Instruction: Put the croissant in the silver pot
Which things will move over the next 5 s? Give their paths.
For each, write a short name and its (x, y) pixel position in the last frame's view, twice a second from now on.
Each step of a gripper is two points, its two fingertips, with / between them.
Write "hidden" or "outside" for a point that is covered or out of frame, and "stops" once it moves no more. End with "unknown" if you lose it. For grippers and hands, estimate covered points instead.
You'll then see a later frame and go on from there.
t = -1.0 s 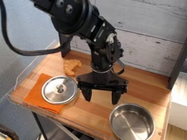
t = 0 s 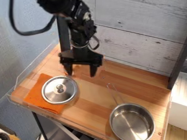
golden croissant: (71, 66) (71, 66) (71, 66) (71, 66) (71, 66) (70, 65) (72, 63) (76, 65) (93, 73) (110, 91) (126, 114)
black robot gripper: (70, 75)/(92, 77) (62, 64)/(82, 65) (57, 63)/(76, 63) (58, 67)/(76, 68) (60, 69)/(75, 70) (62, 69)/(74, 70) (62, 67)/(76, 68) (66, 68)/(81, 69) (81, 76)/(99, 78) (98, 92)/(116, 96) (113, 113)/(131, 120)

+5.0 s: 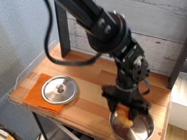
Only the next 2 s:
golden croissant: (126, 114) (126, 120) (126, 122) stops
silver pot with wire handle: (132, 122) (128, 122) stops
black robot gripper: (113, 113)/(131, 120) (113, 119)/(130, 126) (110, 122)/(134, 130) (111, 114)/(135, 125) (115, 101)/(141, 112)

